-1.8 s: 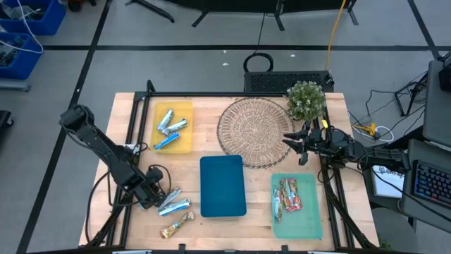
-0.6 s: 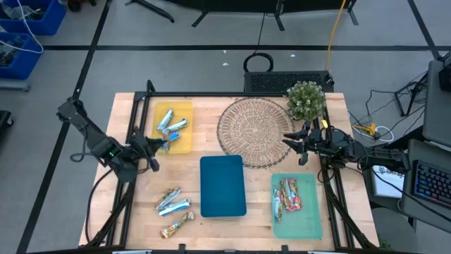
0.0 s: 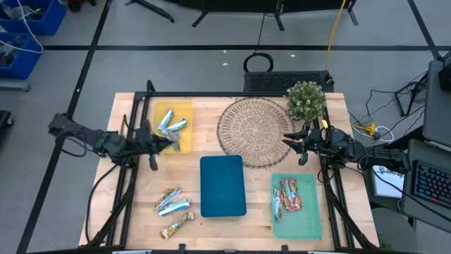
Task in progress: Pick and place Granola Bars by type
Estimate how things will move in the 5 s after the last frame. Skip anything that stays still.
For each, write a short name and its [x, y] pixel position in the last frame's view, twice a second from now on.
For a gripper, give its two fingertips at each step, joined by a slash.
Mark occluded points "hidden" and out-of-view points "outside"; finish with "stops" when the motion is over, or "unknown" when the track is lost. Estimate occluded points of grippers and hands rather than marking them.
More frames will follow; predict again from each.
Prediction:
light blue granola bar with brown end: [175, 143] [190, 153] [201, 160] [212, 167] [218, 171] [222, 173] [225, 176] stops
robot's left gripper: [176, 139]/[176, 140] [192, 152]/[192, 152] [218, 165]/[218, 166] [223, 168]/[223, 168] [222, 166]/[222, 167] [223, 169]/[223, 170] [224, 167]/[224, 171] [219, 178]/[217, 182] [192, 196]/[192, 200] [185, 194]/[186, 198] [173, 195]/[174, 198]

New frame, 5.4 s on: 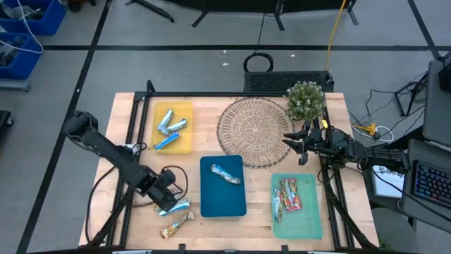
tan and silver granola bar: [168, 199] [168, 199] [168, 198] [168, 197] [170, 194] [174, 190] [183, 182] [187, 169] [198, 167] [204, 169] [214, 167]
robot's left gripper: [166, 195]/[168, 198] [165, 201]/[167, 204] [161, 200]/[164, 203] [161, 194]/[164, 197] [166, 192]/[166, 192] [174, 190]/[174, 190] [183, 182]/[183, 182] [189, 169]/[189, 169] [196, 166]/[196, 166] [205, 168]/[205, 169] [214, 166]/[214, 166]

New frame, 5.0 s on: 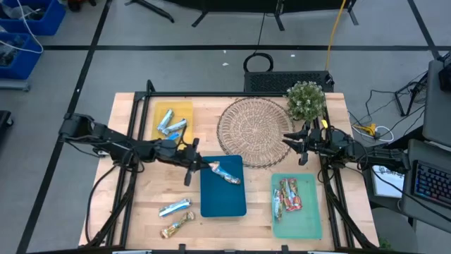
tan and silver granola bar: [214, 167] [213, 171] [211, 175] [207, 169] [193, 128] [205, 146] [217, 164] [218, 171] [219, 177] [218, 181] [218, 182]
robot's left gripper: [214, 166]/[214, 166] [212, 176]/[212, 176] [198, 199]/[198, 199] [213, 165]/[213, 165] [192, 129]/[192, 129] [205, 139]/[205, 139] [217, 165]/[217, 165] [218, 182]/[218, 182] stops

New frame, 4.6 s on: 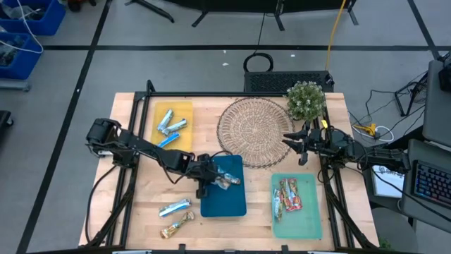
robot's left gripper: [216, 181]/[216, 181] [216, 181]/[216, 181] [216, 181]/[216, 181] [216, 185]/[215, 187] [195, 199]/[194, 201] [187, 203]/[187, 204] [184, 215]/[184, 217] [172, 213]/[172, 214] [172, 197]/[173, 198] [189, 208]/[190, 210] [193, 207]/[192, 209]

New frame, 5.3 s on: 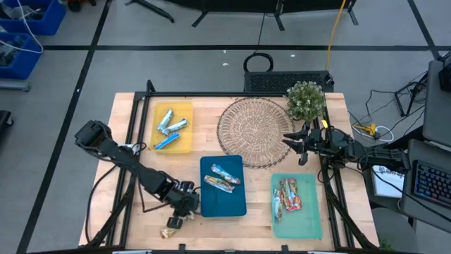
blue and silver granola bar: hidden hidden hidden [196, 183] [197, 183] [197, 183] [196, 184] [187, 187] [175, 190] hidden hidden
robot's left gripper: [192, 211]/[191, 215] [190, 193]/[189, 197] [186, 190]/[185, 194] [190, 184]/[189, 188] [195, 184]/[195, 185] [196, 193]/[196, 193] [201, 190]/[201, 190] [187, 193]/[187, 193] [177, 197]/[177, 197] [181, 193]/[182, 198] [185, 185]/[192, 195]

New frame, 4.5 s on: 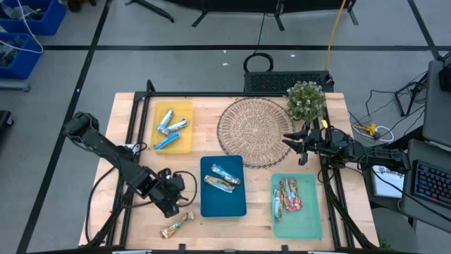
blue and silver granola bar: hidden hidden [173, 191] [173, 191] [173, 191] [172, 191] [171, 187] [172, 174] [175, 164] [182, 159] [188, 154]
robot's left gripper: [181, 193]/[182, 198] [185, 185]/[192, 195] [165, 182]/[174, 184] [166, 185]/[175, 187] [167, 187]/[175, 189] [172, 186]/[173, 186] [175, 181]/[175, 181] [169, 167]/[169, 167] [176, 155]/[176, 155] [176, 149]/[176, 149] [187, 150]/[187, 150]

